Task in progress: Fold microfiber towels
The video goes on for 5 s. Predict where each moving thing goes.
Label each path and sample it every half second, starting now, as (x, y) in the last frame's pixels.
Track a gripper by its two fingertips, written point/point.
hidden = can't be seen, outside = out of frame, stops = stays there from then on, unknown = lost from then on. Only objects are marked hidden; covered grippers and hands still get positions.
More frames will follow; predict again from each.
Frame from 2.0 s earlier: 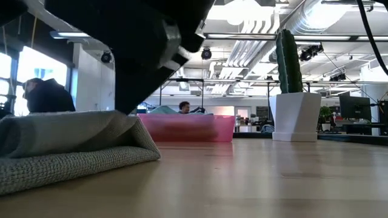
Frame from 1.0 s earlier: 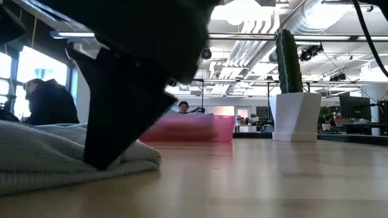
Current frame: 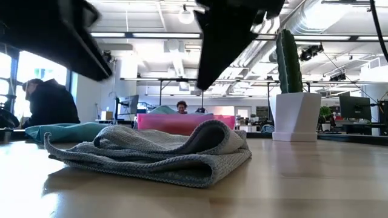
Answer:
grey microfiber towel: (155, 155) (167, 159) (205, 149) (210, 149) (215, 149) (219, 149) (221, 148) (222, 147) (216, 141) (200, 128) (188, 117)
robot's left gripper: (109, 78)/(104, 80) (128, 141)/(116, 146) (134, 144)/(129, 139) (182, 113)/(183, 112) (172, 156)/(172, 158) (175, 155)/(176, 157) (175, 155)/(177, 157) (175, 154)/(175, 156) (170, 142)/(170, 142) (151, 41)/(146, 28) outside
robot's right gripper: (203, 90)/(203, 86) (218, 157)/(222, 149) (240, 152)/(235, 142) (258, 108)/(258, 110) (256, 113)/(266, 133) (248, 138)/(263, 158) (234, 136)/(248, 161) (246, 161)/(248, 165) (248, 157)/(248, 158) (232, 134)/(232, 134) (205, 108)/(205, 108)

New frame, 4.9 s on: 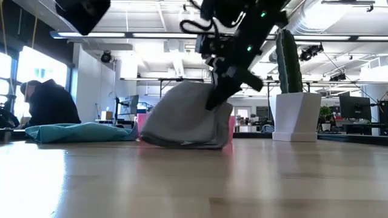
grey microfiber towel: (187, 117) (192, 113) (192, 102) (184, 99) (184, 104) (182, 110) stops
teal microfiber towel: (82, 133) (82, 133) (82, 133) (82, 133) (82, 133) (82, 133) (82, 133) (82, 133) (82, 133) (90, 135) (99, 138)
robot's left gripper: outside outside outside outside (131, 2)/outside (131, 2)/outside (132, 2)/outside (135, 62)/(137, 61) (97, 105)/(98, 107) (88, 138)/(88, 138) (106, 147)/(106, 147)
robot's right gripper: (207, 109)/(207, 109) (203, 106)/(203, 106) (196, 95)/(196, 95) (191, 99)/(191, 99) (191, 107)/(191, 106) (189, 93)/(190, 89) (184, 103)/(186, 102) (190, 75)/(192, 75) (214, 55)/(215, 56) (244, 58)/(242, 59) (270, 63)/(266, 62)

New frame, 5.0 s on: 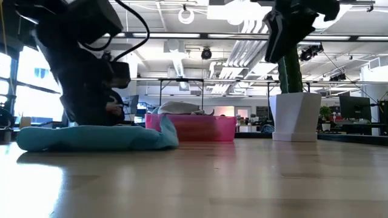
teal microfiber towel: (99, 138) (104, 141) (108, 144) (110, 146) (150, 145) (162, 144) (162, 144) (162, 144) (162, 144) (167, 140) (188, 125)
robot's left gripper: (106, 147)/(106, 147) (110, 124)/(110, 124) (95, 137)/(95, 137) (105, 139)/(105, 139) (131, 131)/(131, 131) (153, 108)/(153, 107) (124, 130)/(121, 128) (128, 130)/(123, 130) (126, 132)/(121, 132) (134, 126)/(129, 125) (195, 40)/(194, 35)
robot's right gripper: (270, 63)/(266, 62) (230, 67)/(231, 71) (198, 74)/(201, 83) (154, 120)/(161, 127) (216, 151)/(216, 146) (231, 93)/(233, 92) (232, 107)/(240, 113) (225, 122)/(239, 130) (231, 133)/(242, 139) (239, 124)/(239, 124) (245, 50)/(245, 50)

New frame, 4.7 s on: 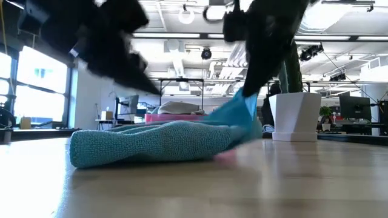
teal microfiber towel: (170, 137) (199, 117) (222, 100) (215, 99) (215, 98) (214, 97) (212, 97) (212, 99) (232, 99) (230, 92) (181, 92)
robot's left gripper: (159, 98)/(154, 95) (203, 33)/(204, 26) (199, 49)/(197, 38) (205, 34)/(209, 24) (207, 11)/(214, 2) (204, 12)/(212, 7) (193, 41)/(201, 38) (162, 70)/(168, 70) (156, 57)/(161, 56) (179, 30)/(185, 28) (186, 24)/(194, 22)
robot's right gripper: (245, 99)/(245, 100) (236, 17)/(236, 17) (225, 7)/(225, 7) (211, 7)/(211, 7) (210, 18)/(210, 18) (206, 15)/(206, 15) (206, 14)/(206, 14) (208, 17)/(208, 17) (249, 35)/(249, 35) outside (204, 9)/(204, 9)

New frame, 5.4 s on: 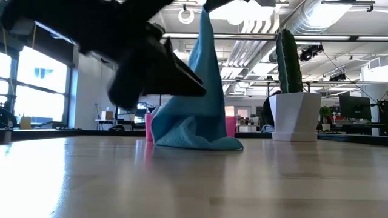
teal microfiber towel: (195, 103) (195, 103) (201, 105) (207, 108) (210, 109) (210, 110) (209, 111) (206, 102) (174, 98) (167, 137) (166, 143)
robot's left gripper: (201, 85)/(205, 93) (203, 100)/(208, 113) (180, 96)/(185, 109) (180, 127)/(189, 136) (183, 105)/(188, 111) (210, 99)/(216, 103) (211, 104)/(212, 105) (198, 62)/(198, 62) (163, 5)/(163, 5) (153, 119)/(150, 120) (139, 90)/(133, 86)
robot's right gripper: (205, 14)/(205, 14) (199, 14)/(199, 14) (203, 12)/(203, 12) (224, 27)/(224, 27) (239, 33)/(239, 33) (239, 32)/(239, 32) (237, 31)/(237, 31) (253, 35)/(253, 35) (276, 60)/(276, 60) (265, 68)/(265, 68) (263, 82)/(263, 82)

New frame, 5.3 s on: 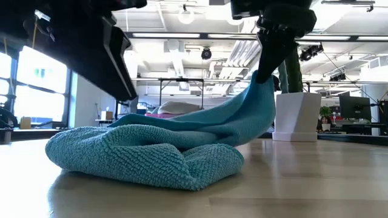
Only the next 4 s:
teal microfiber towel: (166, 147) (166, 150) (166, 151) (181, 117) (197, 84) (199, 69) (202, 68) (201, 67) (205, 61)
robot's left gripper: (134, 98)/(128, 100) (127, 127)/(126, 133) (111, 138)/(110, 138) (130, 64)/(130, 64) (149, 19)/(149, 19) (140, 7)/(140, 7) outside outside outside
robot's right gripper: (260, 83)/(260, 83) (267, 104)/(267, 104) (260, 105)/(260, 105) (263, 75)/(263, 75) (253, 29)/(253, 29) (261, 1)/(261, 1) outside outside outside

